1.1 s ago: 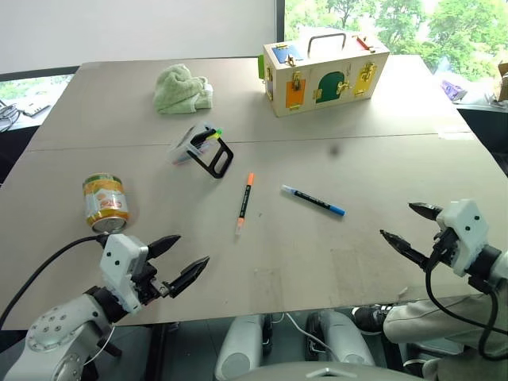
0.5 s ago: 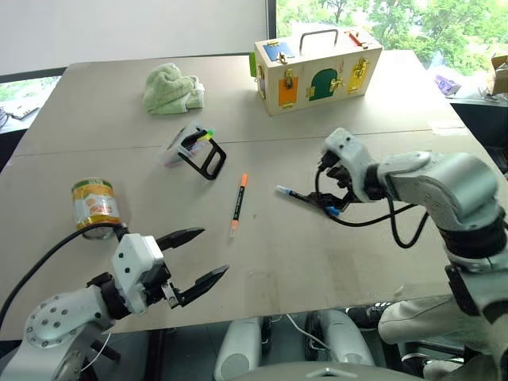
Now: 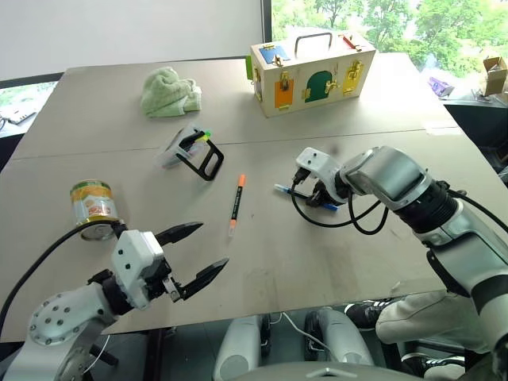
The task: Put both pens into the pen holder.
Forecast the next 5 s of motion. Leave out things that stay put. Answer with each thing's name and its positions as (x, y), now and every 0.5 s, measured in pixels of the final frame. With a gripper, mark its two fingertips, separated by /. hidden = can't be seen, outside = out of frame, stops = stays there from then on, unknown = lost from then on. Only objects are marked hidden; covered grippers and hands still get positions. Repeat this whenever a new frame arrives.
blue and black pen: (306, 198) (288, 177) (266, 152) (234, 111) hidden hidden hidden hidden hidden hidden hidden
left gripper: (203, 223)/(229, 259) (219, 186)/(239, 209) (235, 147)/(247, 159) (235, 97)/(242, 103) (216, 116)/(225, 124) (199, 129)/(217, 142) (216, 153)/(236, 162) (233, 178)/(255, 181) (237, 182)/(256, 183) (239, 181)/(253, 182) (246, 188)/(253, 189)
right gripper: (314, 196)/(308, 204) (312, 182)/(303, 196) (310, 161)/(295, 184) (322, 136)/(299, 177) (321, 135)/(300, 180) (321, 136)/(301, 184) (330, 145)/(310, 192) (339, 154)/(319, 200) (346, 155)/(324, 200) stops

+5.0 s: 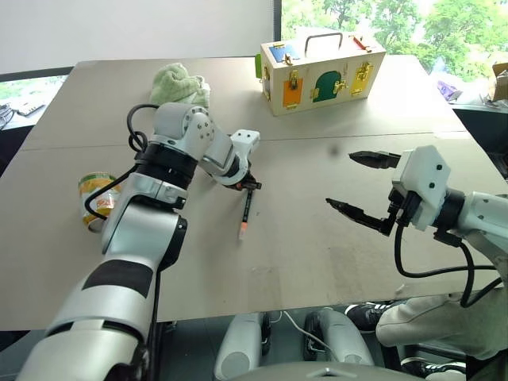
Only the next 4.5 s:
orange and black pen: (247, 208) (250, 213) (251, 214) (251, 214) (251, 214) (253, 214) (262, 195) (263, 114) (225, 114) (210, 119)
left gripper: (246, 188)/(253, 189) (261, 97)/(268, 104) (259, 44)/(268, 53) (265, 94)/(278, 102) (257, 152)/(277, 161) (254, 199)/(275, 208) (265, 181)/(272, 186) (263, 95)/(267, 100) (235, 100)/(240, 106) (221, 107)/(225, 113)
right gripper: (348, 155)/(325, 199) (349, 153)/(325, 197) (348, 151)/(324, 195) (345, 151)/(322, 195) (346, 172)/(327, 217) (346, 189)/(331, 234) (346, 187)/(330, 232) (342, 175)/(326, 220) (335, 153)/(315, 200) (333, 144)/(312, 192)

